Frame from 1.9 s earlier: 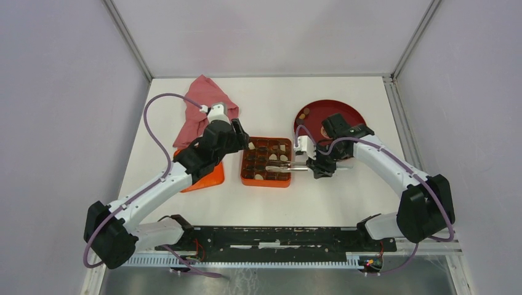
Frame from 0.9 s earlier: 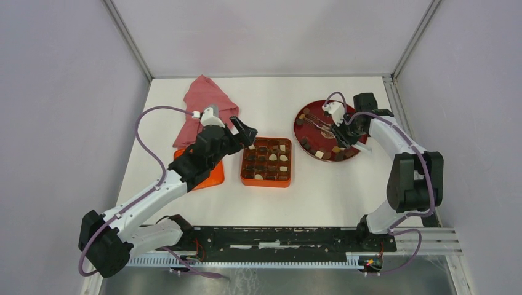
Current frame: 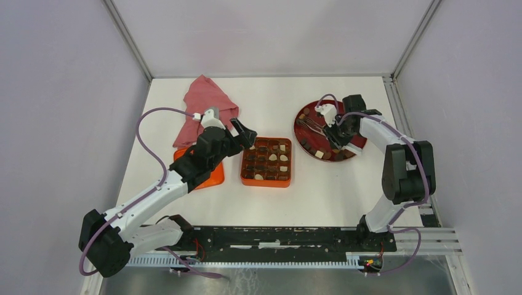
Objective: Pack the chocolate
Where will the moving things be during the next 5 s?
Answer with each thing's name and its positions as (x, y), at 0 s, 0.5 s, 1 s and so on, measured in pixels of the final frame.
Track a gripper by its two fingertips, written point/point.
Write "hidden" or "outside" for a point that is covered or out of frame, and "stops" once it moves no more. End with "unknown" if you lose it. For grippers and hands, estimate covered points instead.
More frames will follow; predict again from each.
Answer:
metal tongs: (329, 135) (328, 136) (326, 136) (327, 134) (330, 132) (335, 135) (331, 155) (322, 173) (321, 173) (321, 174) (323, 160)
dark chocolate piece: (300, 122) (300, 122) (300, 121) (302, 118) (305, 113) (304, 119) (293, 148) (285, 173) stops
robot's right gripper: (331, 147)/(336, 142) (330, 147)/(334, 143) (328, 147)/(333, 142) (327, 145)/(331, 140) (334, 143)/(338, 138) (338, 144)/(341, 138) (335, 165)/(336, 158) (328, 182)/(327, 175) stops

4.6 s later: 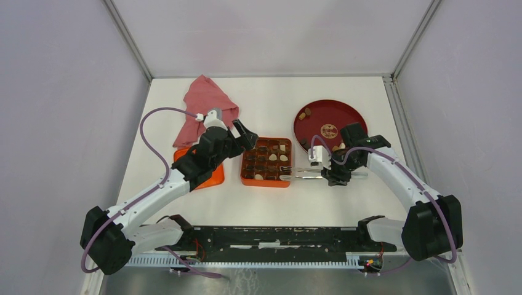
metal tongs: (321, 174) (323, 155) (335, 137) (362, 127) (379, 141) (379, 148) stops
robot's left gripper: (238, 143)/(256, 135) (236, 144)/(255, 136) (230, 149)/(249, 143) (231, 151)/(249, 145) (230, 151)/(249, 146) (231, 151)/(249, 146) (232, 151)/(250, 147) (232, 152)/(250, 147) (236, 139)/(253, 134) (225, 127)/(243, 121) (216, 149)/(234, 143)
robot's right gripper: (328, 184)/(328, 176) (324, 176)/(325, 169) (334, 143)/(338, 138) (358, 137)/(364, 135) (371, 153)/(378, 153) (371, 158)/(377, 159) (370, 159)/(378, 160) (369, 156)/(381, 157) (367, 134)/(383, 129) (324, 164)/(324, 142) (325, 145)/(335, 127)

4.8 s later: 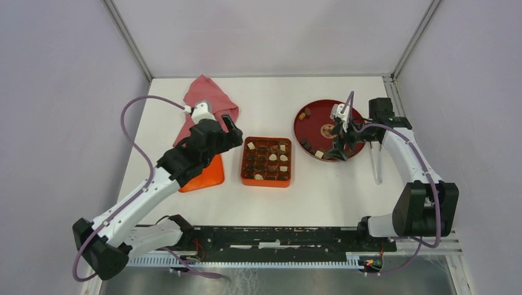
orange lid: (200, 169) (200, 169) (200, 169) (201, 168) (200, 169) (206, 156) (215, 129) (232, 104) (247, 94) (259, 91) (271, 89)
robot's left gripper: (220, 139)/(240, 132) (214, 153)/(224, 151) (220, 159)/(224, 159) (223, 159)/(224, 158) (222, 161)/(222, 161) (224, 139)/(224, 139) (228, 114)/(228, 114) (239, 89)/(239, 89) (252, 77)/(252, 77) (263, 70)/(263, 70) (271, 67)/(271, 67)
robot's right gripper: (324, 153)/(329, 134) (322, 144)/(334, 130) (321, 146)/(333, 133) (321, 146)/(333, 133) (322, 147)/(333, 134) (320, 142)/(330, 127) (314, 141)/(322, 122) (311, 136)/(319, 116) (309, 135)/(317, 114) (309, 129)/(318, 108) (292, 128)/(303, 108)

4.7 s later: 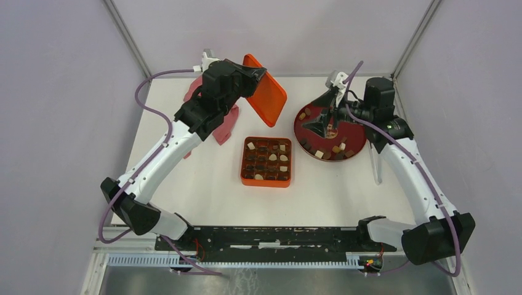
orange lid: (264, 90) (276, 88) (286, 87) (292, 89) (305, 87) (321, 90) (324, 96) (311, 100) (290, 103) (269, 107) (277, 112)
robot's left gripper: (265, 69)/(265, 69) (277, 68)/(277, 68) (285, 66)/(285, 66) (280, 90)/(281, 71) (265, 105)/(273, 87) (279, 110)/(287, 95) (294, 107)/(302, 91) (310, 96)/(311, 95) (283, 94)/(283, 93) (259, 102)/(260, 102) (268, 111)/(268, 111)
robot's right gripper: (302, 124)/(310, 104) (288, 127)/(301, 109) (290, 103)/(296, 98) (299, 97)/(300, 96) (316, 100)/(317, 98) (330, 100)/(332, 98) (332, 104)/(333, 102) (326, 109)/(327, 107) (328, 127)/(344, 107) (317, 129)/(332, 111) (304, 127)/(308, 117)

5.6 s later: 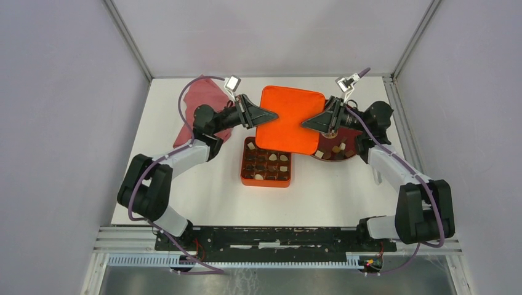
orange lid: (290, 119) (279, 132) (268, 145) (260, 156) (264, 156) (266, 156) stops
robot's left gripper: (278, 115)/(278, 115) (257, 107)/(266, 104) (227, 146)/(245, 140) (227, 156)/(244, 151) (231, 160)/(244, 155) (237, 160)/(247, 157) (240, 155)/(249, 152) (240, 156)/(249, 153) (241, 157)/(250, 154) stops
robot's right gripper: (301, 124)/(301, 121) (303, 132)/(303, 132) (278, 154)/(278, 154) (268, 154)/(268, 154) (273, 155)/(273, 155) (274, 155)/(275, 155) (274, 153)/(274, 154) (275, 155)/(275, 156) (276, 155)/(277, 156) (279, 156)/(281, 158) (284, 147)/(288, 147)

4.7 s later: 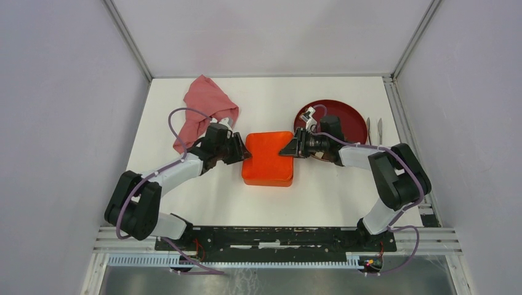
orange lid: (268, 156) (270, 157) (271, 157) (272, 157) (274, 154) (274, 151) (275, 148) (276, 145) stops
orange chocolate box: (268, 161) (270, 161) (271, 161) (272, 160) (273, 158) (274, 155) (275, 152) (276, 150) stops
robot's left gripper: (244, 158)/(251, 156) (246, 156)/(253, 155) (247, 155)/(254, 154) (249, 154)/(255, 152) (249, 152)/(256, 150) (250, 149)/(256, 147) (252, 146)/(258, 144) stops
robot's right gripper: (279, 153)/(282, 154) (288, 147)/(295, 146) (290, 148)/(304, 143) (290, 154)/(302, 148) (289, 150)/(296, 147) (287, 146)/(295, 141) (291, 141)/(301, 132) (290, 119)/(291, 117) (288, 126)/(288, 126) (278, 128)/(278, 127) (256, 124)/(256, 124)

